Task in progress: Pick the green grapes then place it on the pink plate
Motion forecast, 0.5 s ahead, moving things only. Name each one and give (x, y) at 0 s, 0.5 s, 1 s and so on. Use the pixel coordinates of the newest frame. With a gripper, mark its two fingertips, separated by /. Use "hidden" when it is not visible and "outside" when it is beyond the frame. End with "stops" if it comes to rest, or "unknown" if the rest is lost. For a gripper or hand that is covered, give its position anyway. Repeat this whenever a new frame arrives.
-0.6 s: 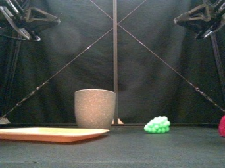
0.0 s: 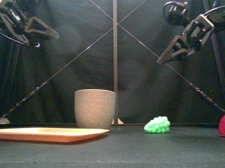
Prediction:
right gripper: (158, 62)/(159, 63) (153, 101)/(156, 101)

